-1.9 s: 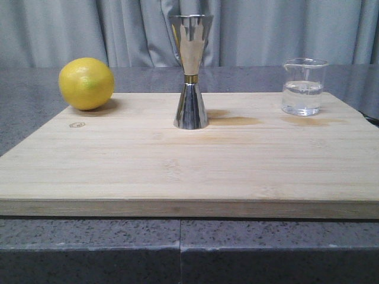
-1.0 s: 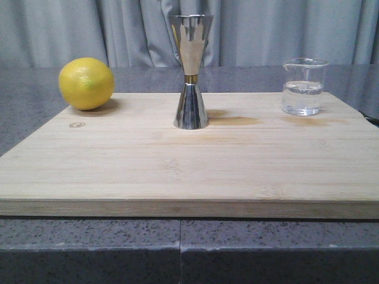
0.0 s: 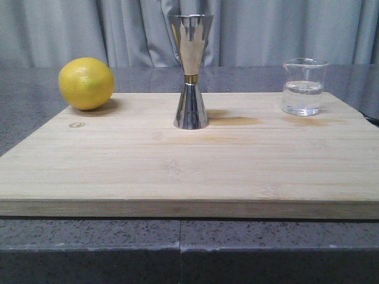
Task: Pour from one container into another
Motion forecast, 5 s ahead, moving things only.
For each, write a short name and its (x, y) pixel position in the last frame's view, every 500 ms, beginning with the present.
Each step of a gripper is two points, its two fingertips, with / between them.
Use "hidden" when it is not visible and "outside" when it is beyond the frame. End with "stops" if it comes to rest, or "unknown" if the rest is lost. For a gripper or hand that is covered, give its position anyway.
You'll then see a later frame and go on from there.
yellow lemon: (86, 84) (86, 84) (86, 84) (86, 84) (86, 84) (86, 84) (86, 84) (88, 84) (88, 85) (74, 88) (73, 88)
robot's left gripper: outside outside outside outside outside outside (44, 5)/outside (138, 61)/(153, 62) (180, 82)/(195, 88) (195, 80)/(210, 86) (195, 79)/(211, 85)

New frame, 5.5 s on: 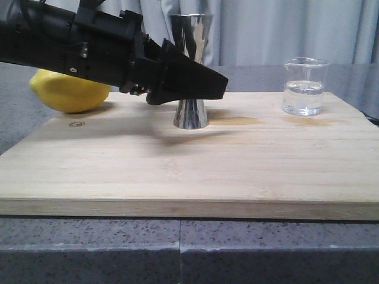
steel double-cone jigger: (191, 72) (192, 70) (194, 68) (195, 66) (204, 50) stops
robot's left gripper: (201, 78)/(218, 87) (203, 80)/(214, 85) (206, 81)/(211, 83) (212, 75)/(216, 77) (220, 56)/(224, 57) stops
robot's right gripper: outside outside outside outside outside outside (341, 89)/outside (347, 65)/outside (346, 48)/outside (298, 80)/(343, 78) (279, 95)/(320, 93)

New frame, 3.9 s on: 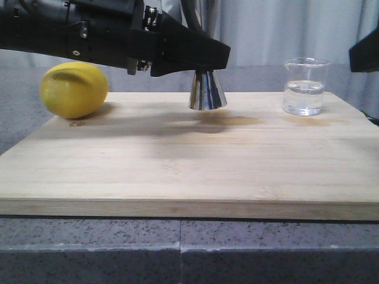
small glass beaker: (304, 87) (304, 87) (304, 87) (304, 87) (306, 86) (301, 70) (291, 44) (285, 28) hidden hidden hidden
robot's right gripper: (359, 59)/outside (307, 70)/(354, 70) (279, 95)/(321, 92) (271, 101)/(310, 98) (275, 99)/(301, 98) (277, 98)/(303, 95) (266, 65)/(291, 59) (266, 23)/(290, 14) (250, 10)/outside outside outside

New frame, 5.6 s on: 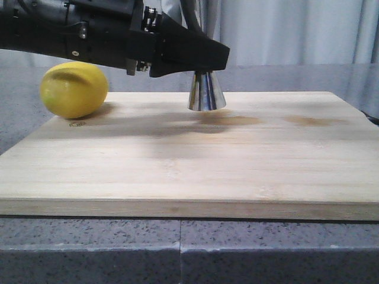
robot's right gripper: outside outside outside outside outside (231, 1)/outside outside outside outside outside outside

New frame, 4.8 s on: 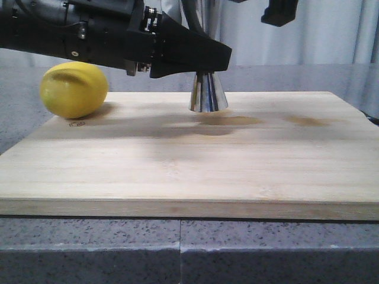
small glass beaker: hidden hidden hidden hidden hidden (338, 43) (323, 72) (318, 89) (320, 91) stops
robot's right gripper: outside outside outside outside (299, 29)/(325, 20) (312, 68)/(336, 62) (289, 91)/(309, 84) (289, 105)/(308, 98) (290, 89)/(324, 80) (323, 24)/(363, 23) outside

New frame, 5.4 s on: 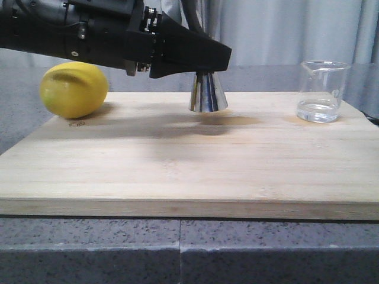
steel double-cone jigger: (205, 52) (201, 56) (199, 59) (199, 59) (199, 65) (198, 73) stops
robot's left gripper: (223, 57)/(226, 59) (217, 66)/(221, 68) (214, 70)/(218, 72) (214, 69)/(218, 72) (216, 79)/(219, 83) (214, 82)/(217, 87) (214, 82)/(217, 87) (210, 79)/(220, 92) (195, 70)/(207, 80) (137, 28)/(148, 34) outside

